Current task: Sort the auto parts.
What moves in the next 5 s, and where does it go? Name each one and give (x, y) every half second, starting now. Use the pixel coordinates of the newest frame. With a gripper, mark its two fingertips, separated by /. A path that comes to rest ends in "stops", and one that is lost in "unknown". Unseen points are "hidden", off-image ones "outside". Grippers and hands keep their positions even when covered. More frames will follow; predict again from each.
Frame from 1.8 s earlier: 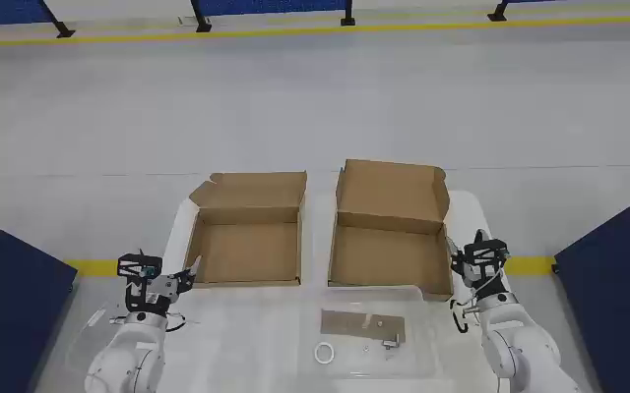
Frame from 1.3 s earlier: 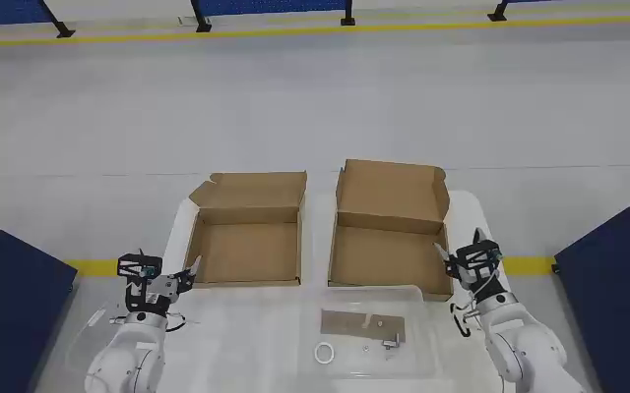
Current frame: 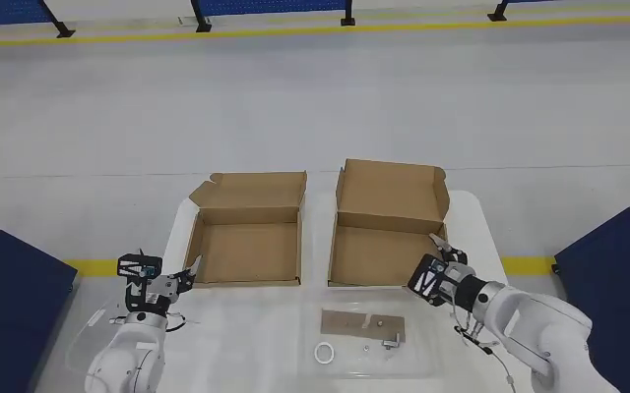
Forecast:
robot's right gripper: (402, 290)/(436, 234) (404, 301)/(429, 241) (386, 327)/(395, 260) (383, 334)/(389, 267) (380, 351)/(383, 284) (388, 351)/(390, 285) (387, 360)/(388, 297) (385, 362)/(387, 300) (385, 362)/(386, 302) (381, 346)/(383, 309) (379, 339)/(381, 314)

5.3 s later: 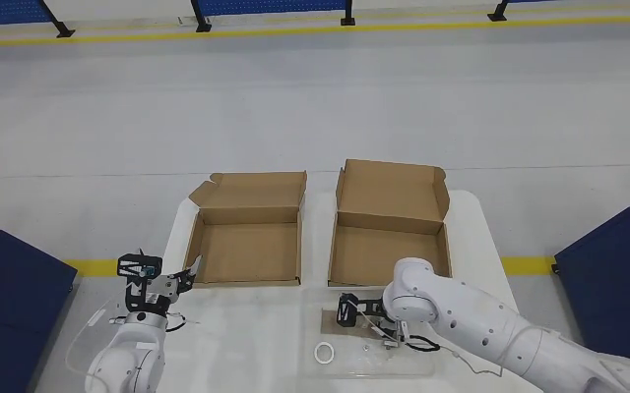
small silver nut: (380, 323) (380, 323) (380, 323) (376, 323) (370, 322) (367, 319) (371, 307) (378, 298) (385, 295) (445, 276) (501, 267)
robot's right gripper: (379, 334)/(380, 316) (378, 331)/(380, 317) (379, 327)/(380, 318) (381, 324)/(381, 322) (373, 322)/(373, 321) (372, 321)/(372, 320) (367, 311)/(367, 310) (375, 300)/(374, 299) (380, 301)/(378, 301) (433, 275)/(430, 275) (492, 270)/(488, 271)

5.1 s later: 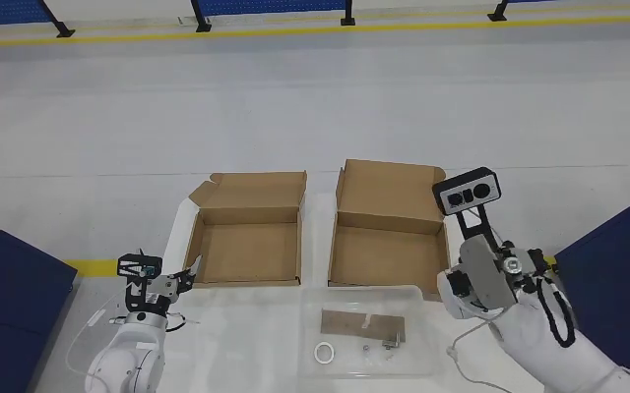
small silver nut: (512, 265) (483, 264) (493, 271) (505, 256) (547, 225) (531, 226) (519, 227) (513, 227) (477, 242) (433, 236) (416, 246)
robot's right gripper: (513, 263)/(509, 264) (487, 262)/(483, 263) (496, 268)/(491, 269) (508, 254)/(504, 255) (548, 222)/(545, 223) (532, 224)/(529, 226) (514, 225)/(511, 226) (514, 226)/(510, 227) (481, 242)/(477, 243) (436, 232)/(433, 233) (410, 253)/(409, 253)

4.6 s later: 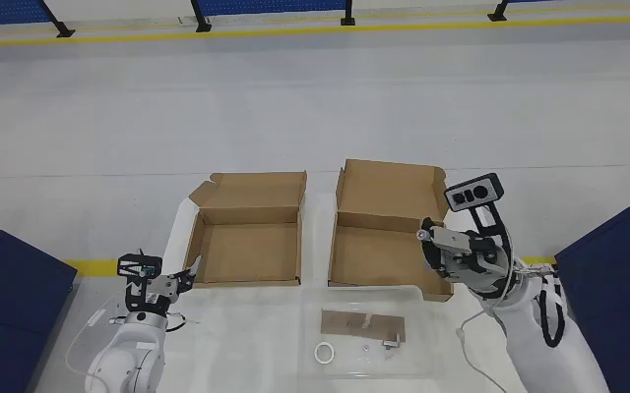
small silver nut: (422, 235) (414, 249) (416, 227) (420, 222) (409, 219) hidden hidden hidden hidden hidden hidden
robot's right gripper: (426, 234)/(424, 235) (414, 251)/(413, 251) (415, 223)/(415, 223) (421, 221)/(421, 221) (409, 214)/(410, 214) (398, 221)/(399, 221) (402, 231)/(403, 231) (403, 245)/(404, 245) (408, 245)/(409, 245) stops

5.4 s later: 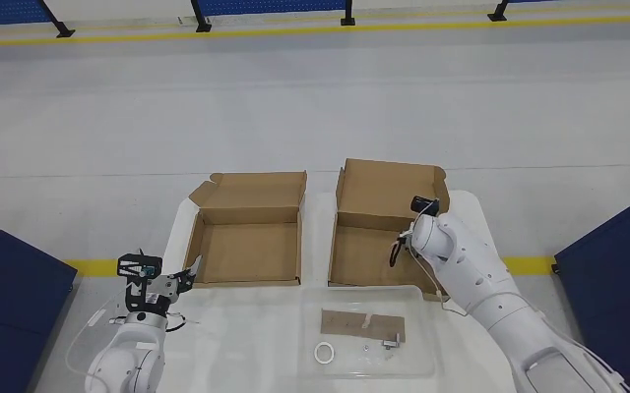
robot's right gripper: (402, 244)/(418, 249) (389, 236)/(435, 252) (390, 233)/(439, 249) (382, 255)/(436, 245) (367, 267)/(414, 241) (370, 301)/(403, 256) (370, 345)/(389, 285) (373, 358)/(388, 296) (377, 365)/(387, 303) (381, 371)/(386, 308) (384, 373)/(386, 311)

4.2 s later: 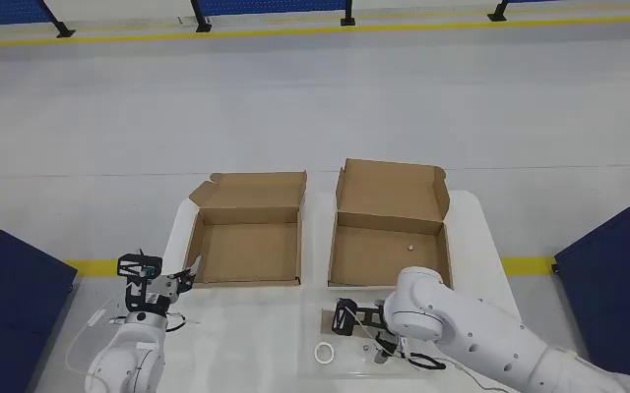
robot's right gripper: (377, 365)/(386, 304) (382, 372)/(385, 310) (387, 374)/(387, 312) (385, 375)/(384, 313) (385, 373)/(385, 316) (387, 357)/(387, 334) (388, 348)/(388, 341) (386, 344)/(387, 339) (387, 341)/(388, 335) (389, 340)/(390, 334) (383, 336)/(384, 330)

